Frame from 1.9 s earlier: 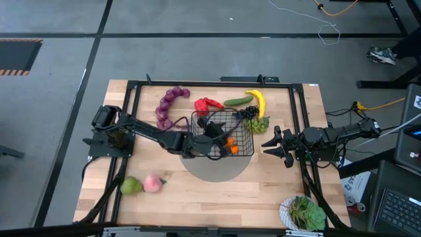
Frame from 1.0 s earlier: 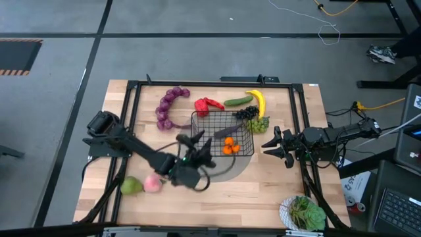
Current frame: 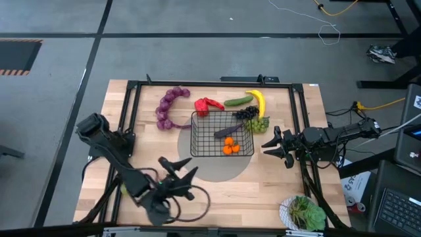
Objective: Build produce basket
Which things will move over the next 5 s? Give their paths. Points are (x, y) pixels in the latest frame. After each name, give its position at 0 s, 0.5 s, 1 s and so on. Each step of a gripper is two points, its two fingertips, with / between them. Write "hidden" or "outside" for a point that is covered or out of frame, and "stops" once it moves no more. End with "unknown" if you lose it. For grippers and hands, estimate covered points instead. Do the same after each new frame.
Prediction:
pink peach: hidden (153, 184) (157, 181) (162, 177) (167, 173) (168, 173) (167, 174) (167, 174) (168, 173) (171, 171) (174, 168)
robot's left gripper: (193, 159)/(199, 167) (176, 140)/(179, 148) (139, 172)/(143, 176) (139, 190)/(141, 194) (157, 179)/(159, 183) (150, 189)/(150, 194) (147, 193)/(146, 198) (145, 189)/(144, 193) (143, 186)/(142, 190) (141, 189)/(141, 189) (157, 177)/(157, 177)

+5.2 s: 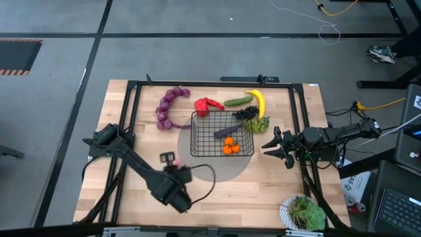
green pear: hidden hidden hidden (209, 135) (204, 145) stops
robot's left gripper: (176, 167)/(176, 167) (203, 129)/(203, 129) (210, 105)/(210, 105) (213, 112)/(214, 112) (213, 120)/(215, 121) (208, 141)/(209, 142) (194, 167)/(195, 168) (195, 176)/(195, 177) (186, 176)/(186, 176) (175, 173)/(175, 173) (177, 178)/(177, 178)

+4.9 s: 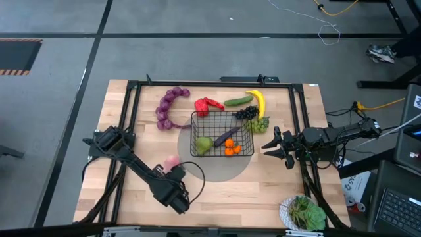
robot's left gripper: (173, 178)/(173, 178) (183, 172)/(183, 173) (178, 170)/(178, 170) (163, 163)/(163, 163) (156, 168)/(157, 168) (163, 180)/(165, 180) (163, 175)/(170, 176) (164, 173)/(170, 174) (166, 170)/(173, 170) stops

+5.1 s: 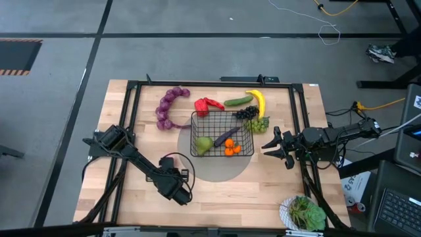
pink peach: (168, 165) (169, 165) (172, 165) (178, 169) (191, 177) (197, 187) (199, 186) hidden (179, 170) (174, 167) (180, 170)
robot's left gripper: (166, 168)/(170, 169) (168, 169)/(169, 169) (169, 170)/(169, 170) (173, 169)/(173, 169) (178, 165)/(178, 165) (191, 183)/(192, 184) (208, 194)/(208, 194) (194, 185)/(194, 185) (178, 174)/(178, 174) (171, 169)/(171, 169) (170, 167)/(171, 167)

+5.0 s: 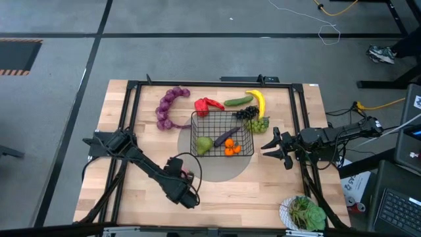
robot's left gripper: (170, 167)/(171, 167) (184, 160)/(185, 160) (200, 171)/(201, 172) (193, 178)/(194, 179) (174, 179)/(175, 179) (168, 173)/(168, 173) (176, 185)/(176, 185) (176, 189)/(178, 190) (180, 186)/(185, 186) (176, 189)/(182, 190) (176, 182)/(181, 182)

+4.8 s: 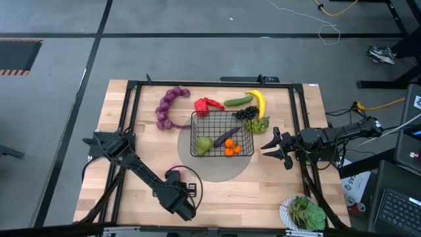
robot's left gripper: (175, 184)/(180, 185) (170, 180)/(176, 180) (172, 182)/(178, 182) (172, 180)/(177, 180) (170, 179)/(175, 179) (169, 179)/(174, 179) (170, 178)/(175, 178) (172, 176)/(176, 177) (174, 179)/(175, 179) (174, 182)/(174, 182) (175, 179)/(178, 179)

